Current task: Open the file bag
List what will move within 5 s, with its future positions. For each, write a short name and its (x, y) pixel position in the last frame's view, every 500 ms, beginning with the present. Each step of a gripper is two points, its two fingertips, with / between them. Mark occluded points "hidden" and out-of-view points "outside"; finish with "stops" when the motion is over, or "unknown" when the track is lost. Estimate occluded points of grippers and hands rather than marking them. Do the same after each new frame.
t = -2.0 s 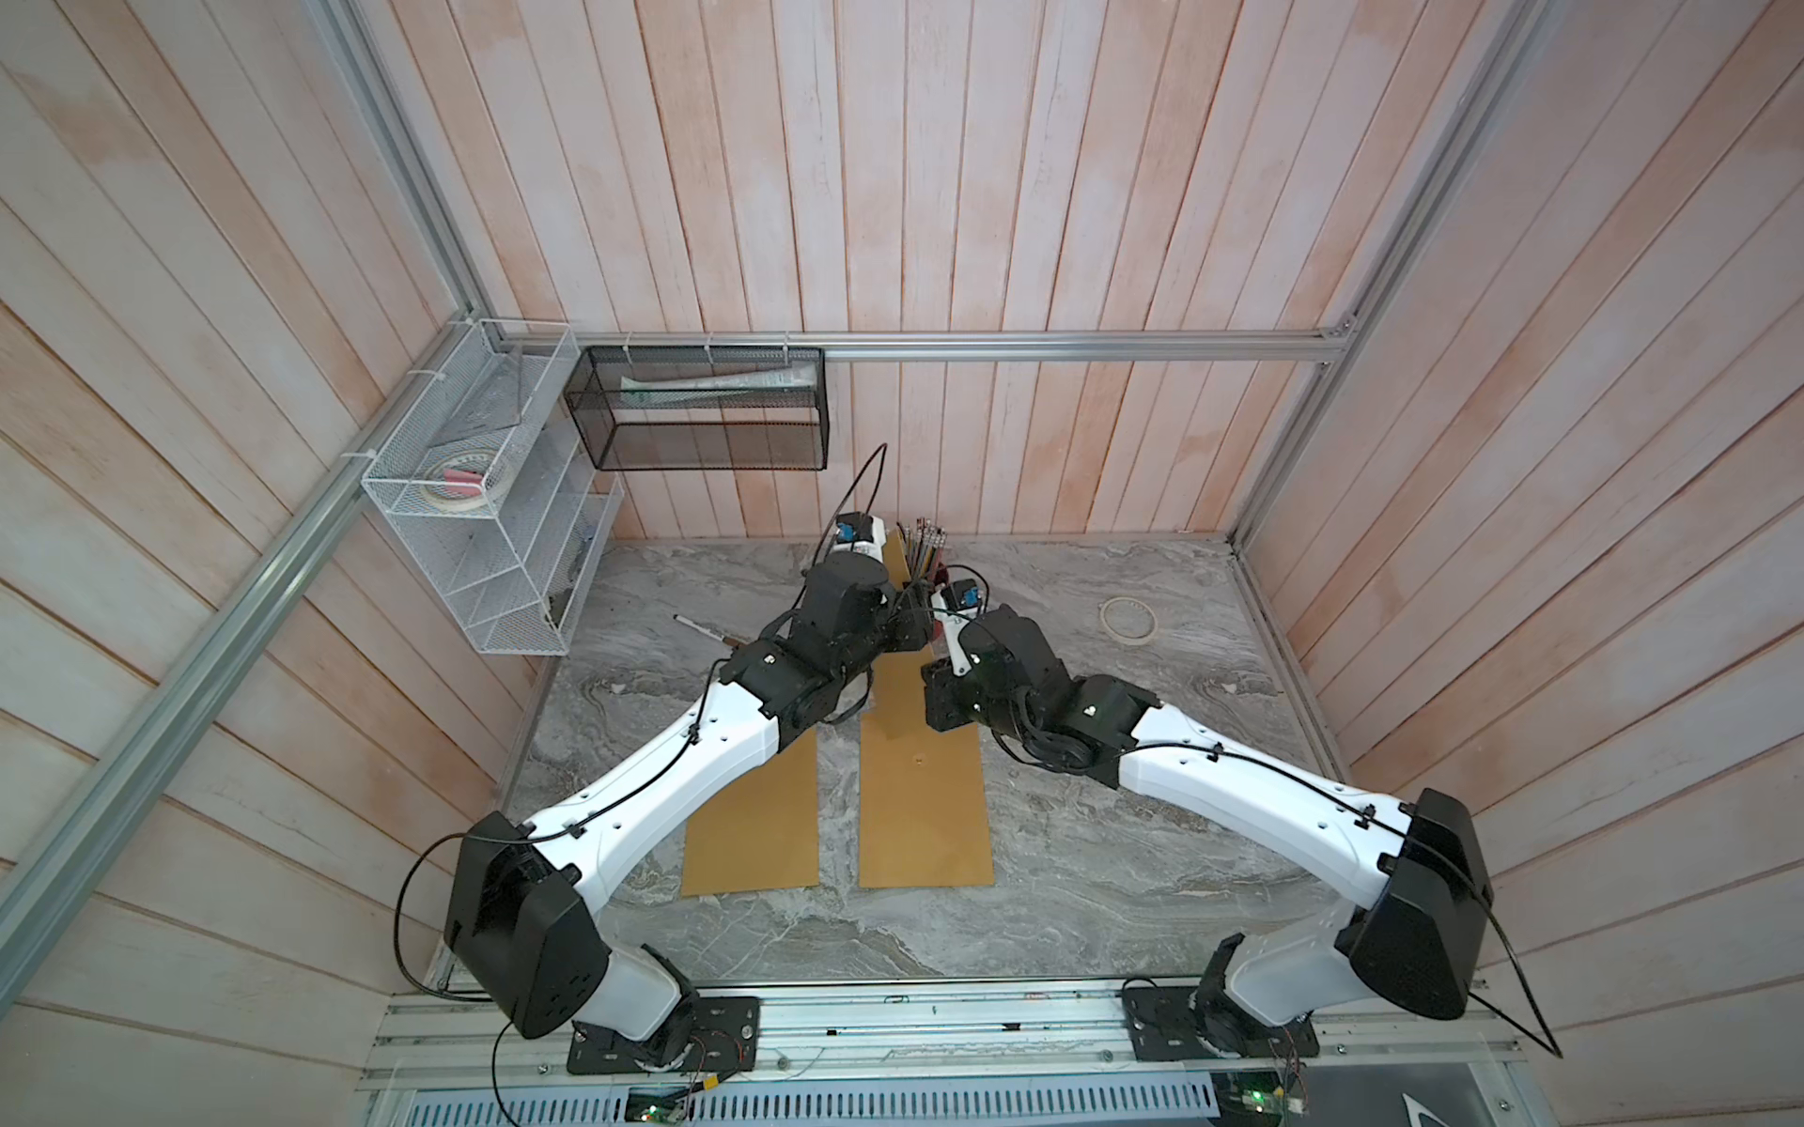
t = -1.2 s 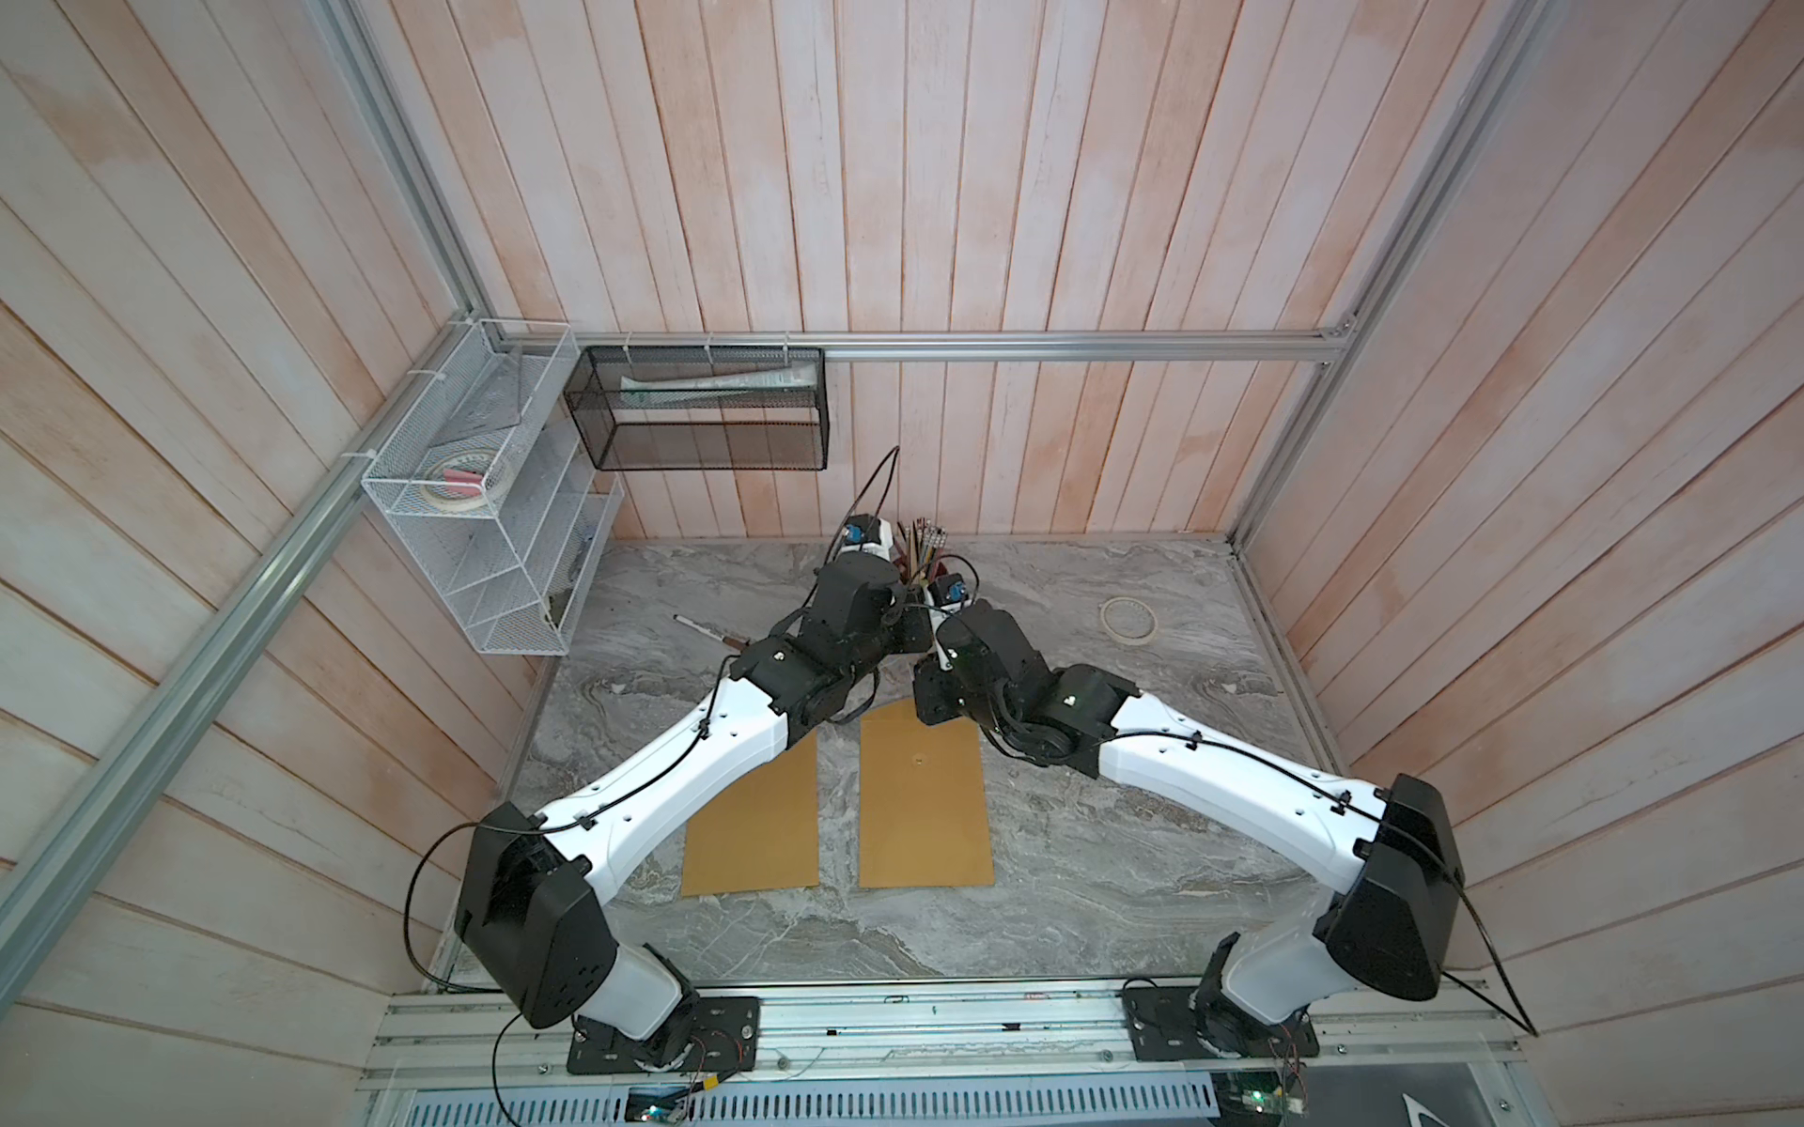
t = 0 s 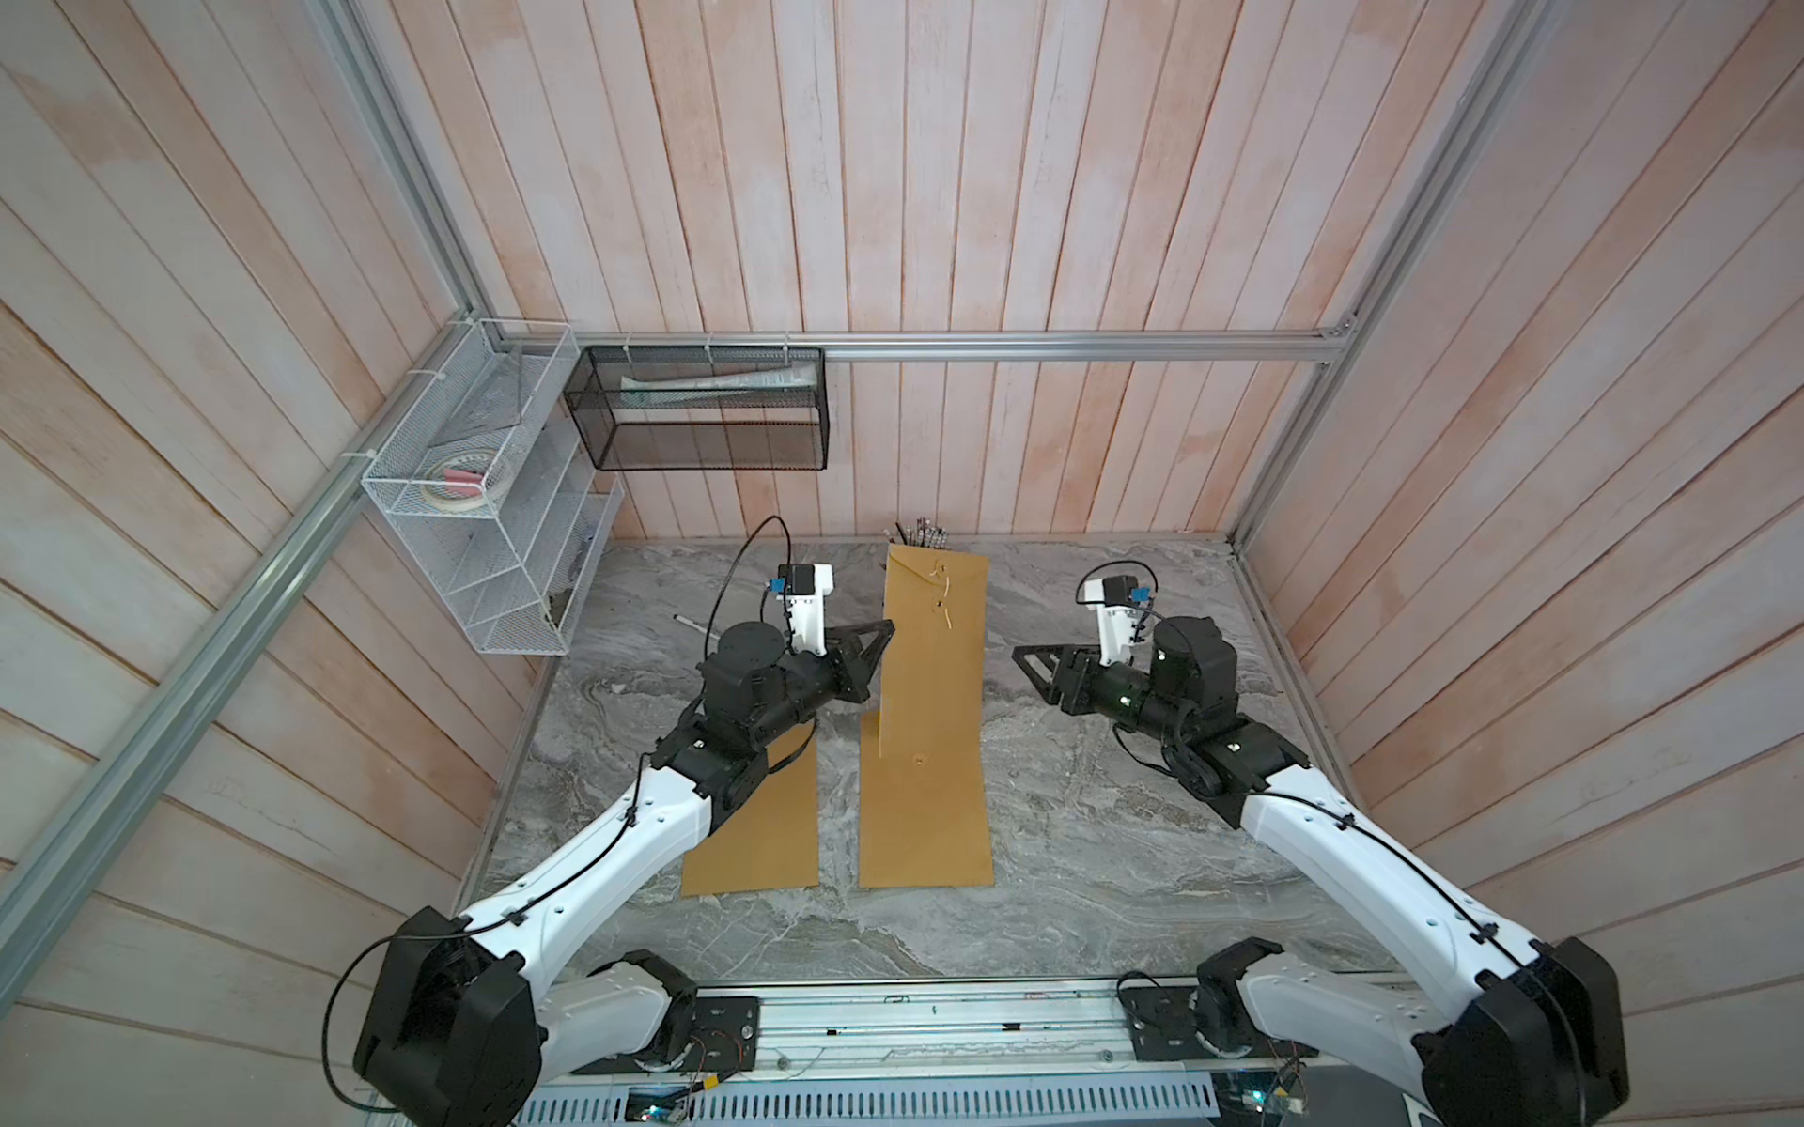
brown paper file bag: (933, 651) (973, 662) (979, 669) (974, 675) (968, 681) (942, 671) stops
robot's left gripper: (890, 627)/(891, 627) (913, 638)/(914, 639) (920, 641)/(921, 642) (924, 635)/(930, 636) (930, 632)/(930, 633) (908, 624)/(909, 624) (916, 639)/(916, 639) stops
robot's right gripper: (1016, 652)/(1037, 652) (1031, 649)/(1045, 649) (1031, 645)/(1031, 645) (1025, 648)/(1025, 648) (1015, 654)/(1016, 654) (1040, 649)/(1050, 647) (990, 645)/(1002, 642) (969, 651)/(981, 648) (955, 651)/(968, 647) (950, 650)/(958, 648) (951, 647)/(951, 647)

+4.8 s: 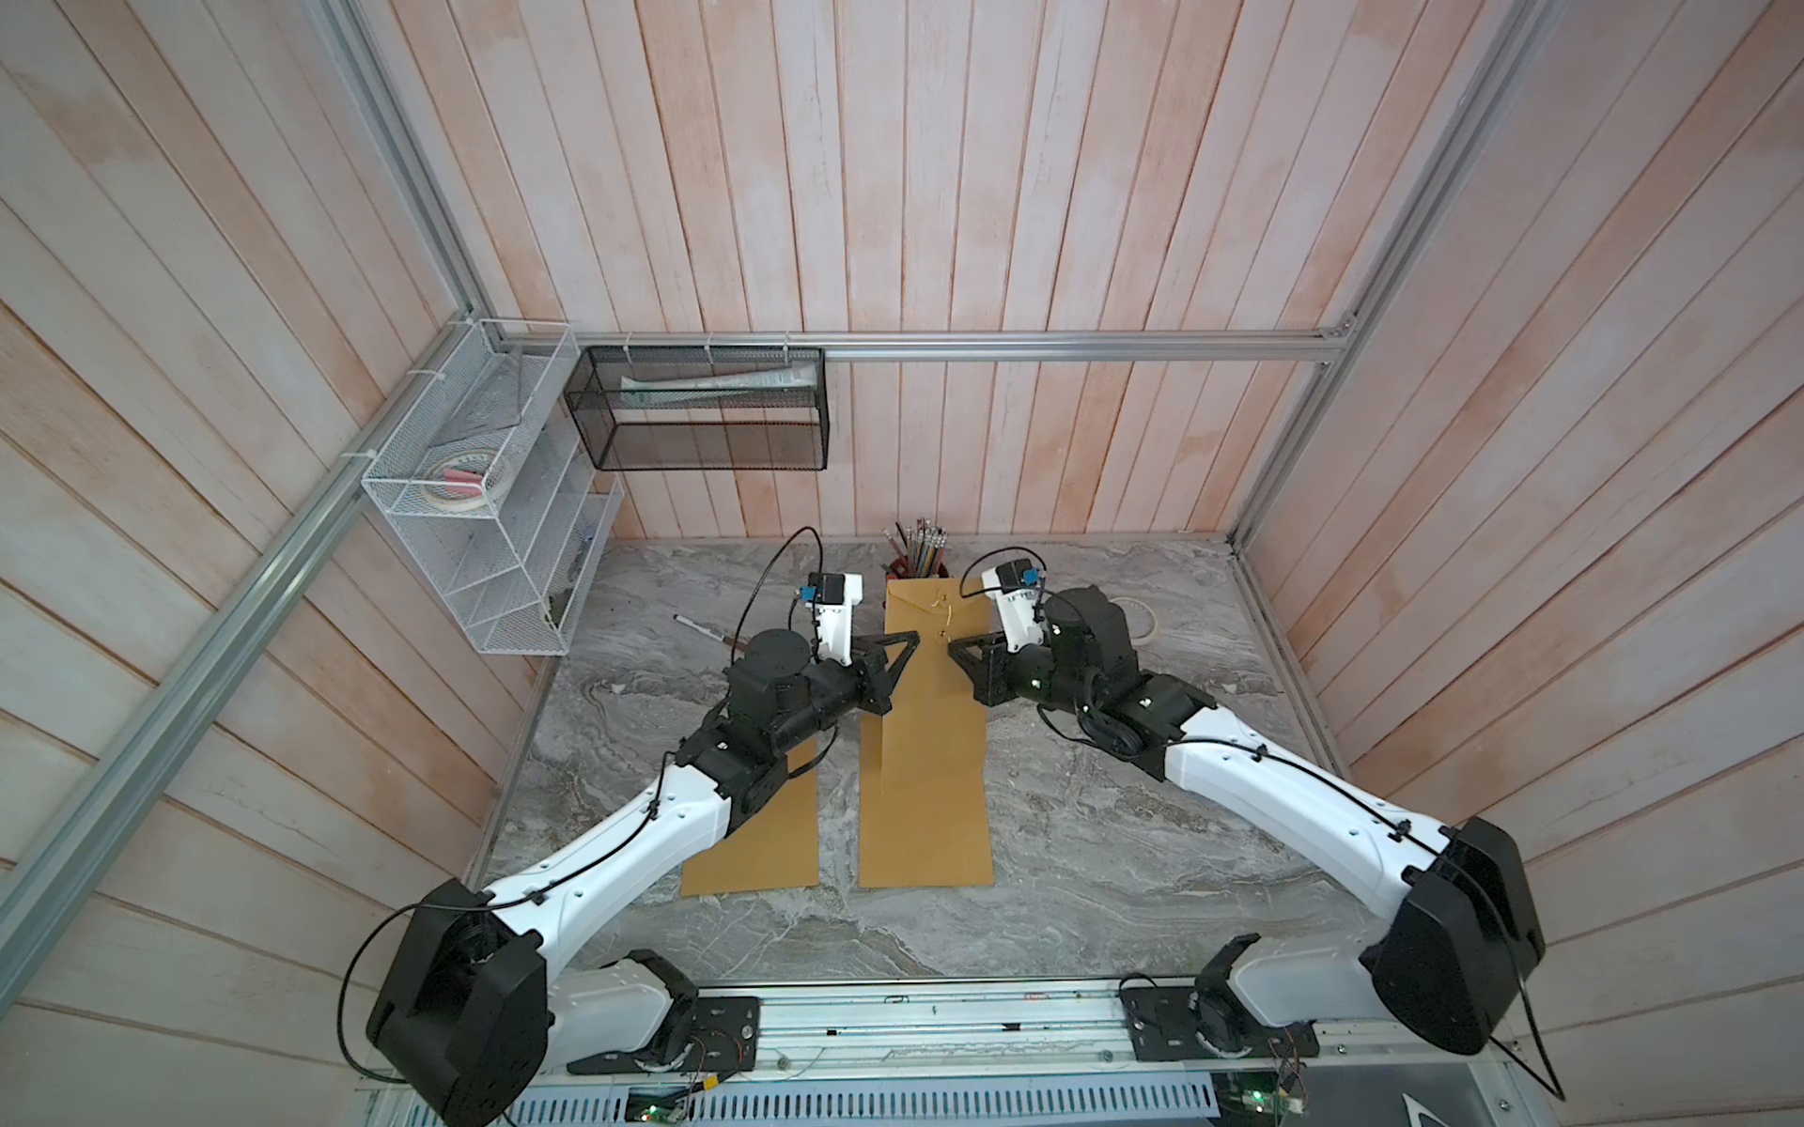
robot's right gripper: (950, 648)/(953, 647) (954, 643)/(954, 643) (958, 627)/(958, 627) (951, 621)/(952, 621) (941, 617)/(941, 617) (932, 611)/(932, 611) (923, 618)/(924, 618) (919, 643)/(920, 643) (928, 657)/(928, 657) (959, 642)/(959, 642) (977, 636)/(978, 636)

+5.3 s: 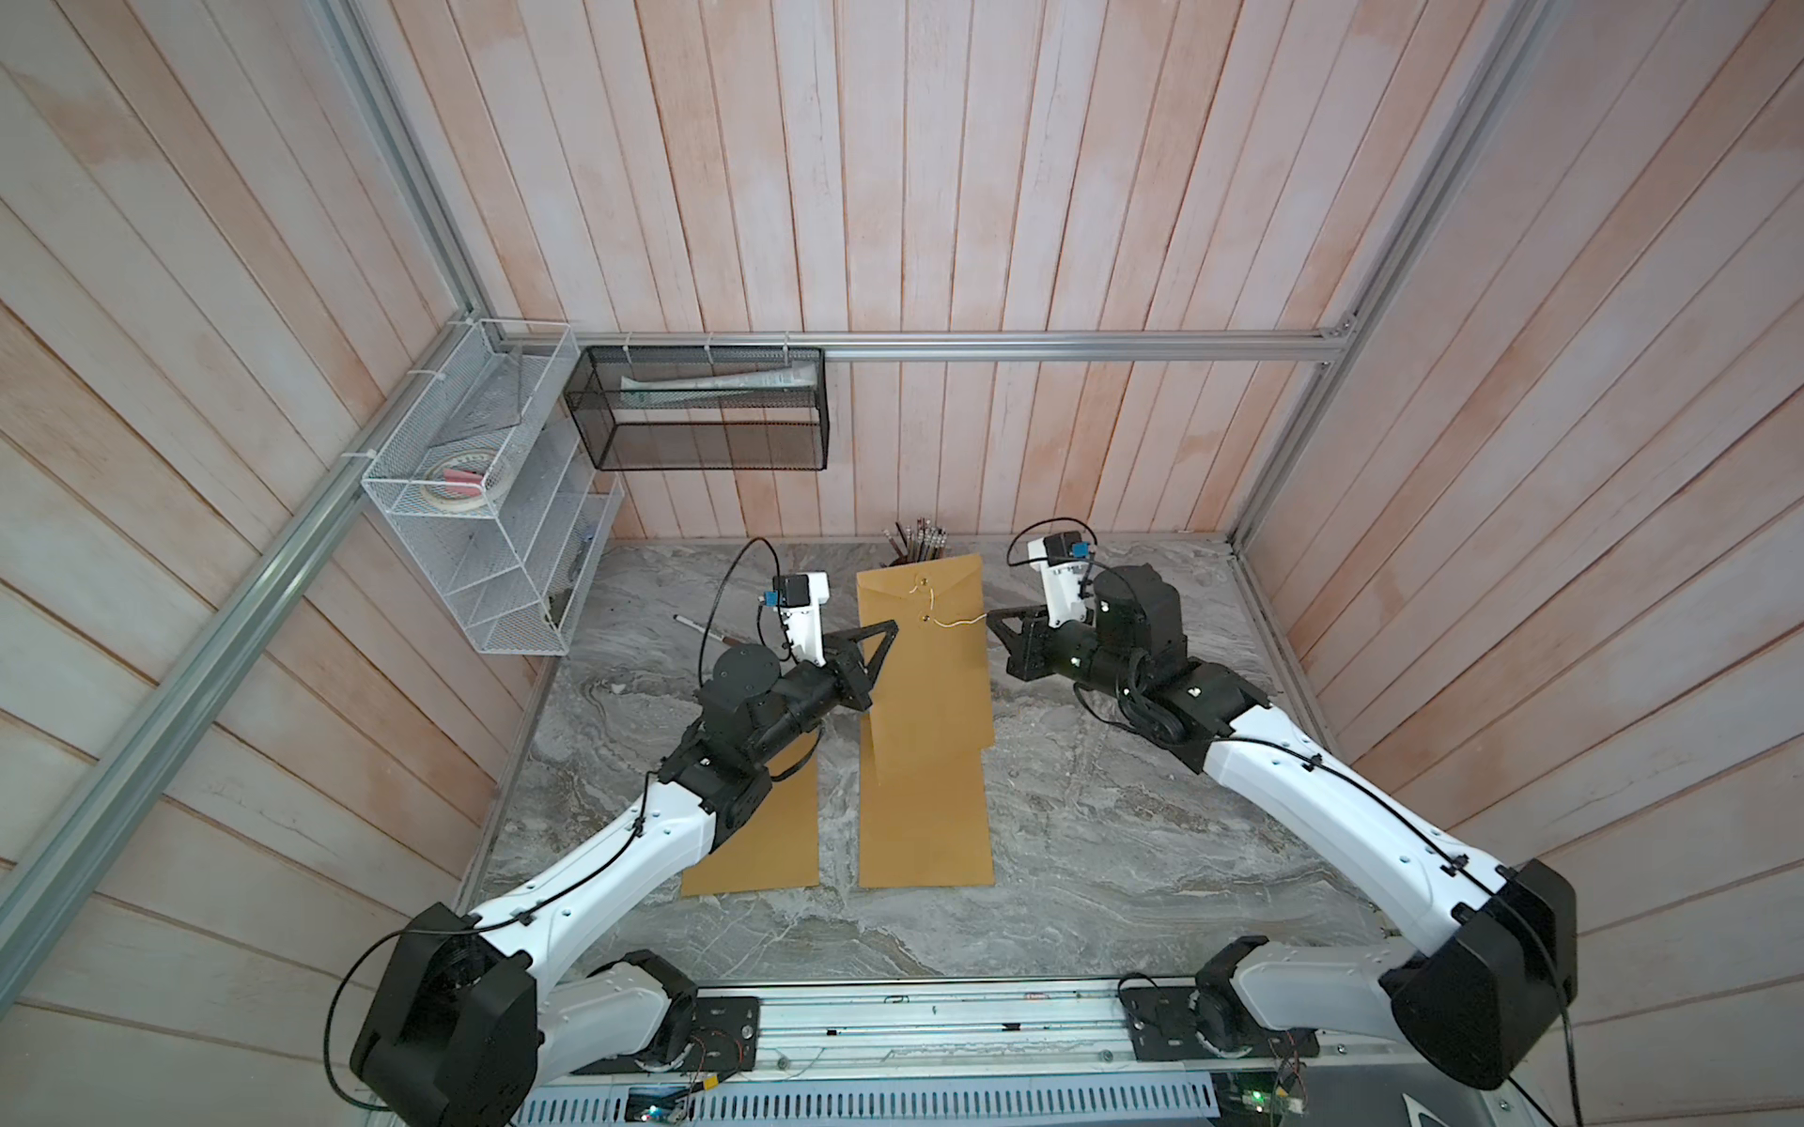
brown paper file bag: (927, 662) (939, 679) (953, 691) (960, 693) (959, 691) (945, 675) (932, 659) (925, 653) stops
robot's left gripper: (894, 627)/(895, 627) (907, 639)/(907, 639) (926, 650)/(927, 650) (933, 654)/(933, 654) (931, 652)/(932, 652) (916, 634)/(917, 634) (896, 620)/(897, 620) (887, 612)/(888, 612) stops
robot's right gripper: (989, 617)/(989, 617) (989, 592)/(989, 592) (976, 585)/(976, 585) (947, 577)/(947, 577) (924, 582)/(924, 582) (923, 604)/(924, 604) (930, 636)/(930, 636) (936, 654)/(936, 654) (938, 666)/(939, 665) (953, 669)/(953, 669) (980, 655)/(980, 655)

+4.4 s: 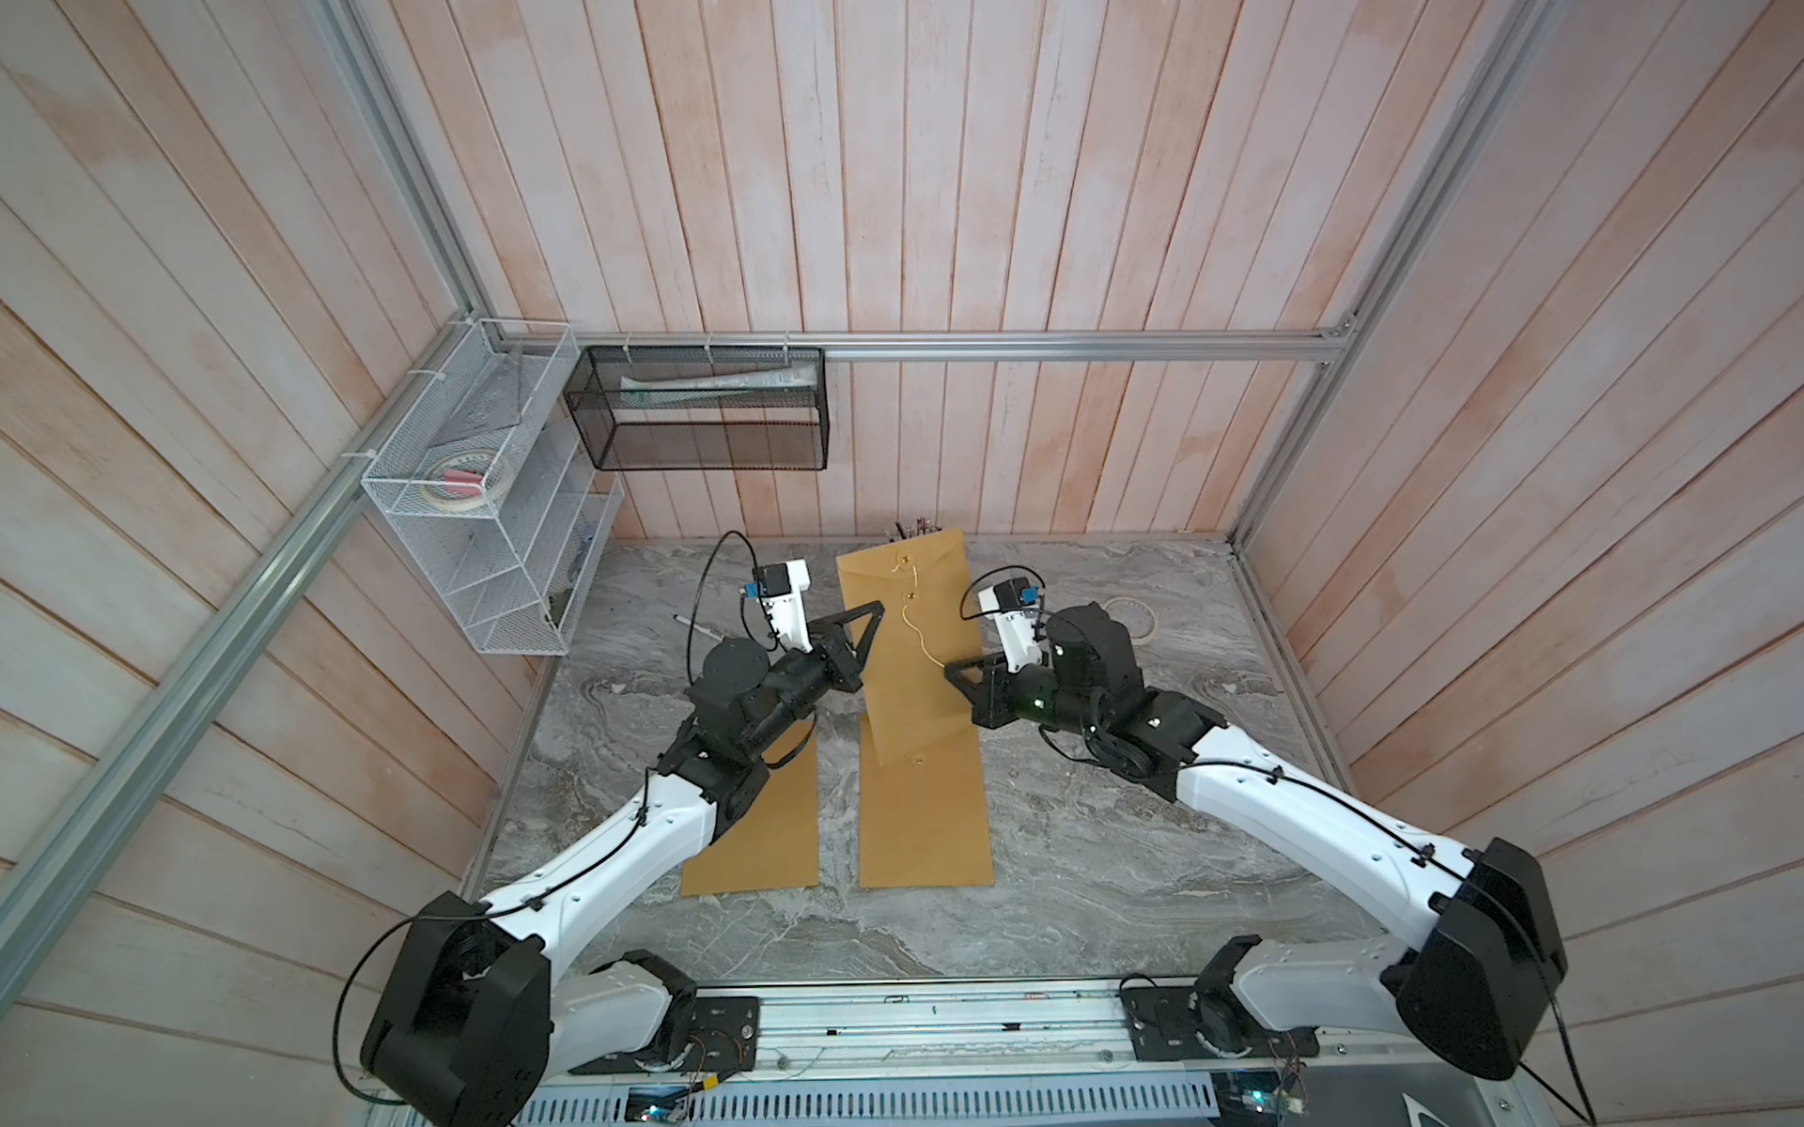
brown paper file bag: (913, 645) (912, 648) (910, 651) (919, 665) (927, 679) (936, 693) (944, 704) (950, 713) (949, 708) (947, 703) (933, 690)
robot's left gripper: (879, 607)/(879, 607) (875, 610)/(876, 610) (876, 614)/(876, 614) (886, 636)/(886, 636) (893, 642)/(893, 642) (902, 653)/(902, 653) (914, 664)/(914, 664) (922, 670)/(922, 670) (923, 668)/(923, 668) (920, 664)/(920, 664) (901, 649)/(902, 649)
robot's right gripper: (947, 670)/(948, 670) (974, 657)/(974, 656) (998, 647)/(999, 647) (1006, 639)/(1006, 639) (1013, 614)/(1014, 614) (1013, 586)/(1013, 586) (993, 567)/(993, 567) (947, 562)/(947, 562) (909, 560)/(909, 560) (887, 566)/(887, 565) (898, 585)/(898, 585)

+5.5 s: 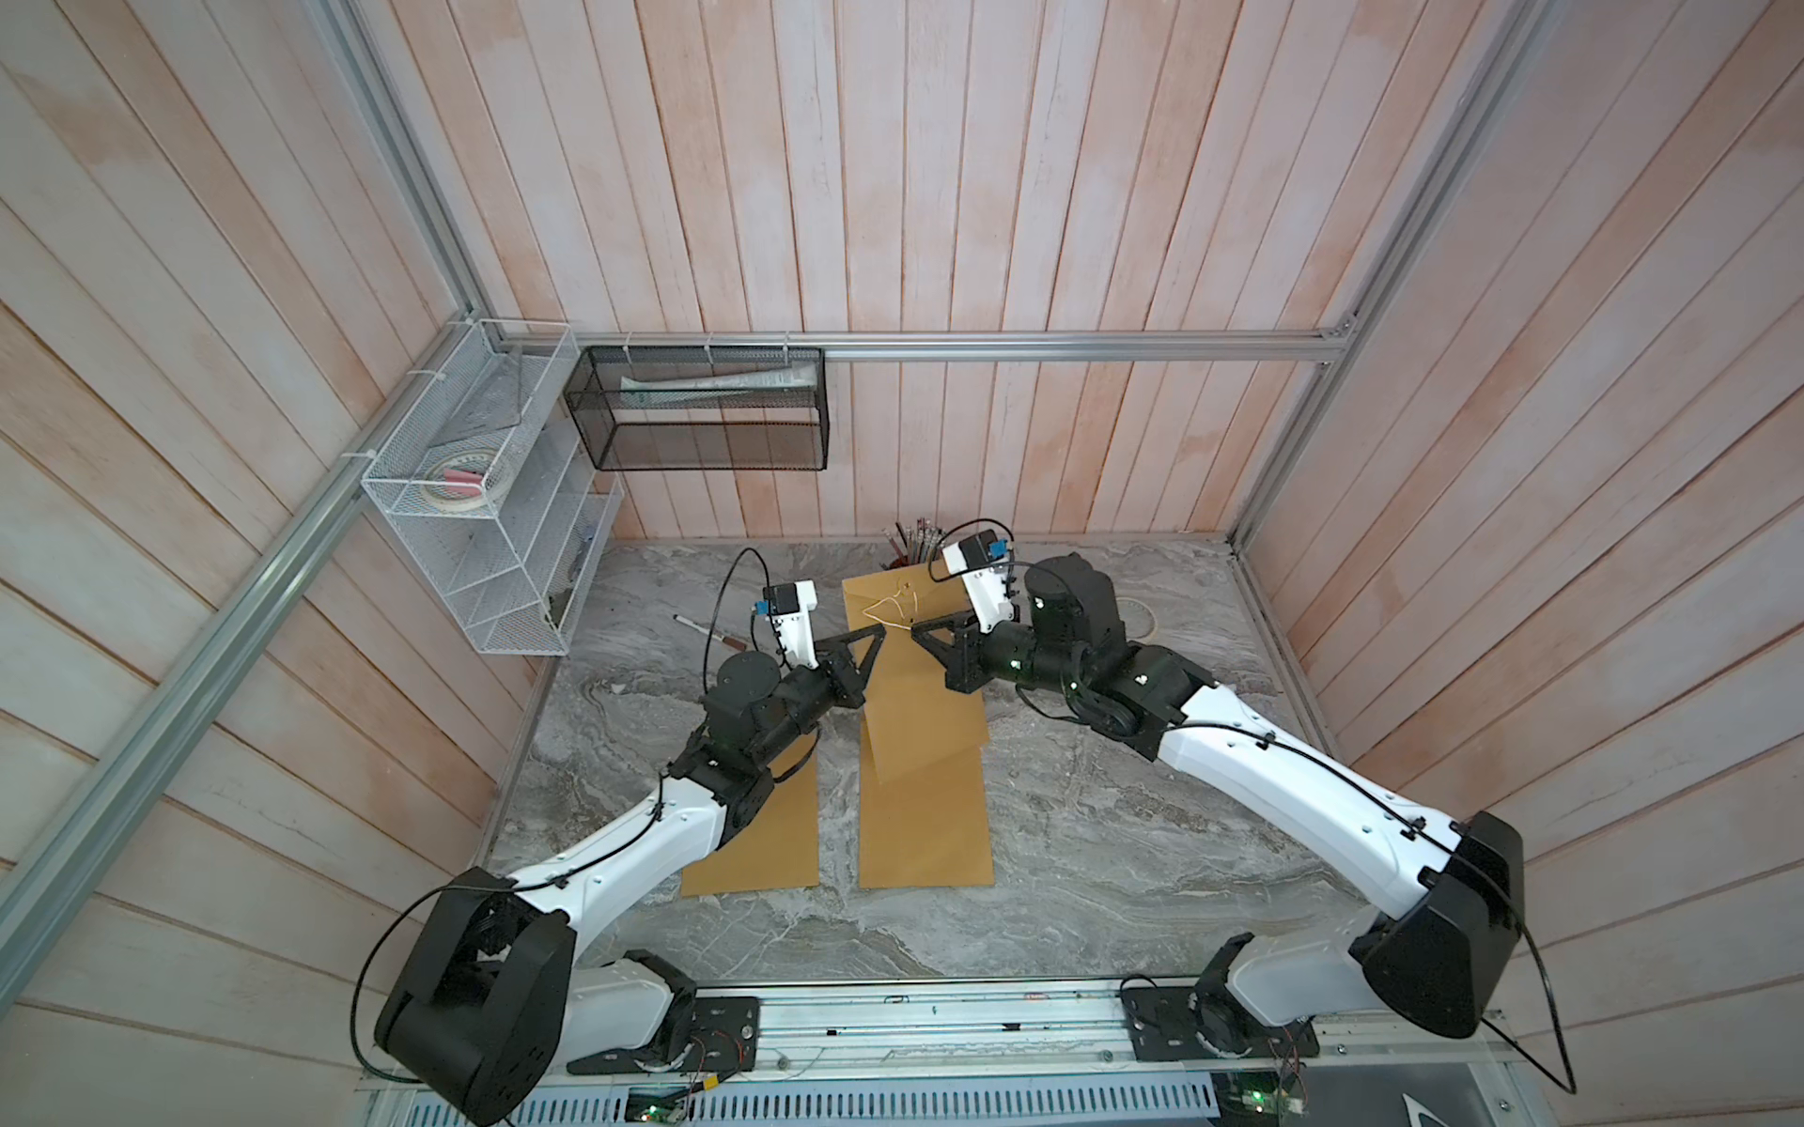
brown paper file bag: (919, 668) (908, 654) (900, 644) (890, 638) (885, 640) (885, 645) (901, 668) (926, 694) (933, 703) stops
robot's left gripper: (881, 629)/(881, 629) (869, 618)/(870, 618) (864, 612)/(864, 612) (848, 602)/(849, 602) (839, 608)/(839, 608) (842, 613)/(842, 613) (867, 633)/(867, 633) (895, 652)/(895, 653) (904, 661)/(905, 661) (911, 667)/(911, 667) (916, 670)/(916, 671)
robot's right gripper: (913, 631)/(913, 631) (926, 657)/(926, 657) (934, 681)/(935, 681) (940, 688)/(940, 688) (973, 676)/(974, 676) (1007, 665)/(1008, 665) (1017, 655)/(1018, 655) (1028, 625)/(1029, 625) (1030, 588)/(1030, 588) (1012, 550)/(1012, 550) (966, 525)/(966, 525)

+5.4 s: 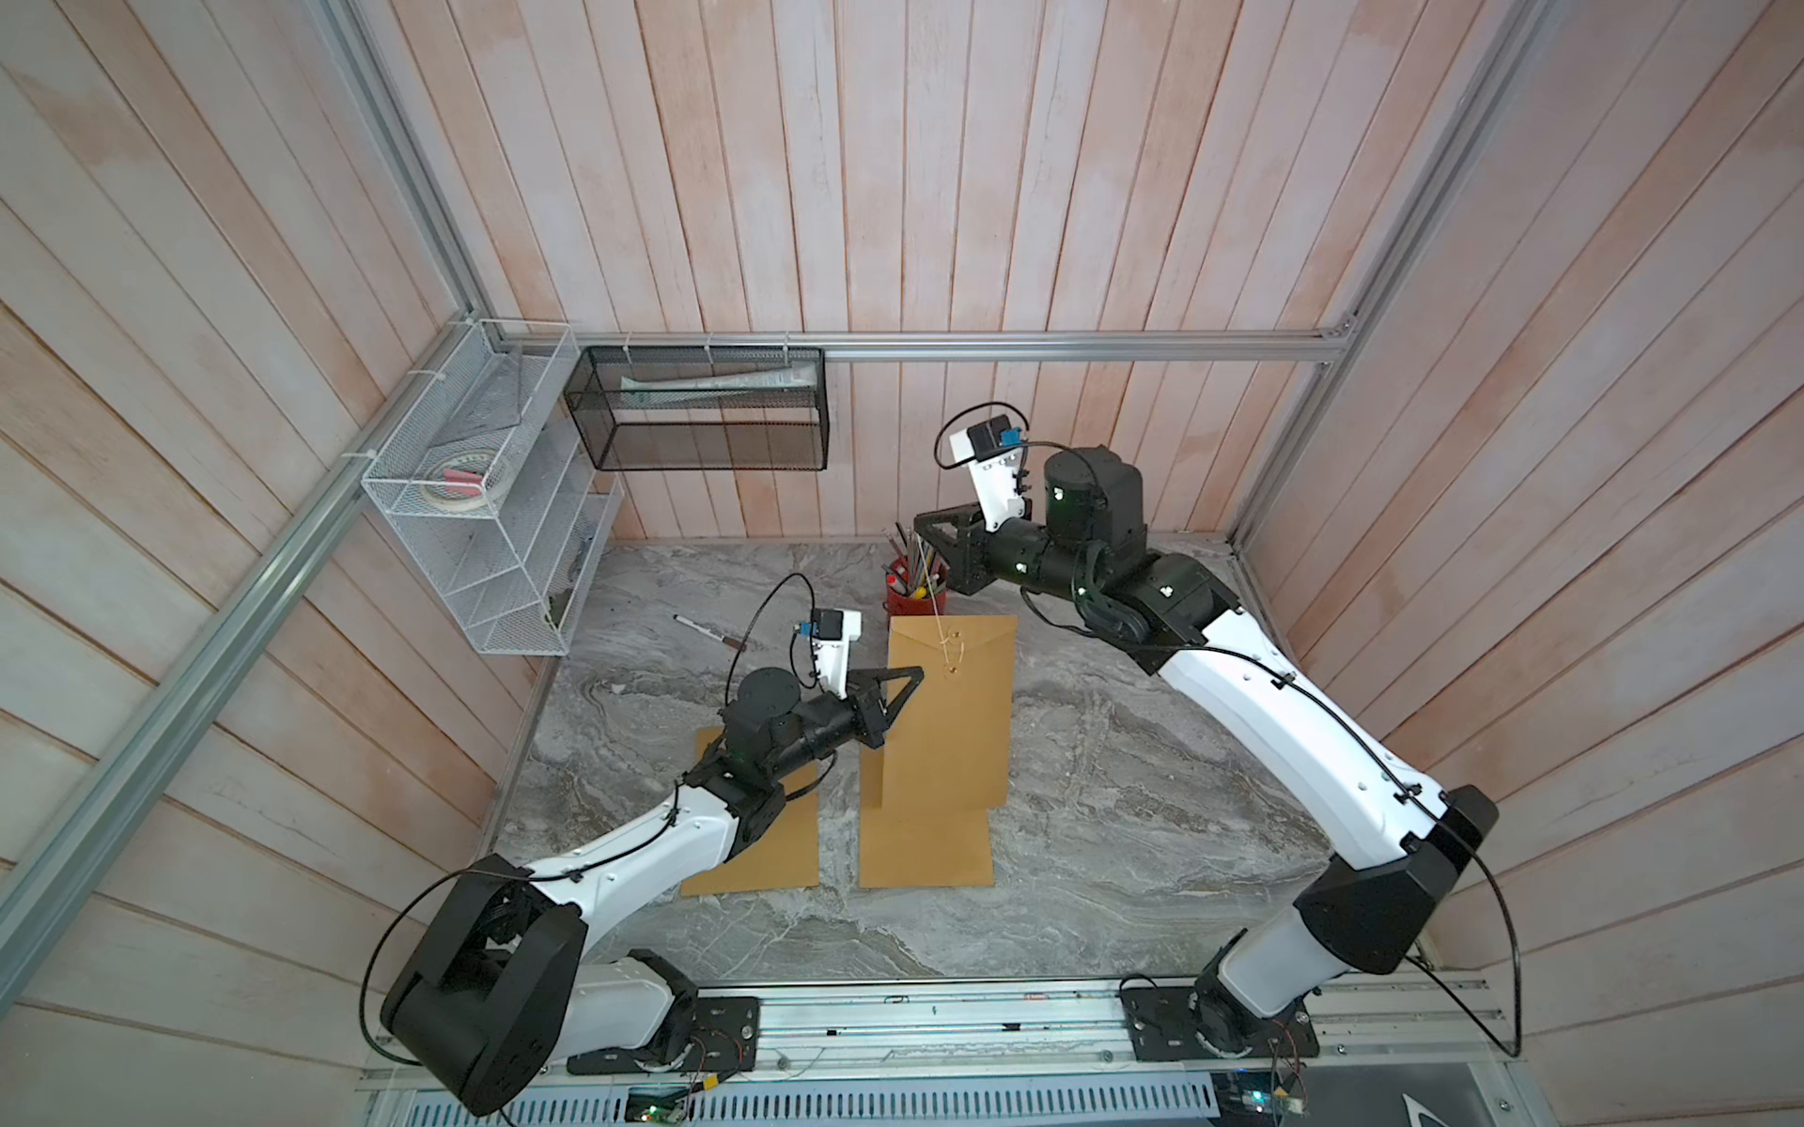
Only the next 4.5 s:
brown paper file bag: (947, 713) (947, 704) (942, 691) (930, 675) (916, 656) (902, 640) (893, 629) (890, 622) (886, 621) (892, 640)
robot's left gripper: (921, 673)/(921, 673) (919, 667)/(920, 667) (912, 650)/(912, 651) (897, 632)/(897, 632) (877, 617)/(878, 617) (865, 605)/(865, 605) (855, 595)/(856, 595) (848, 591)/(849, 591) (842, 587)/(842, 587) (852, 608)/(853, 608)
robot's right gripper: (914, 524)/(915, 524) (883, 530)/(884, 530) (887, 559)/(887, 558) (913, 599)/(913, 598) (921, 658)/(922, 657) (932, 688)/(933, 688) (947, 701)/(948, 701) (984, 700)/(984, 700) (1017, 691)/(1018, 691) (1037, 661)/(1037, 661)

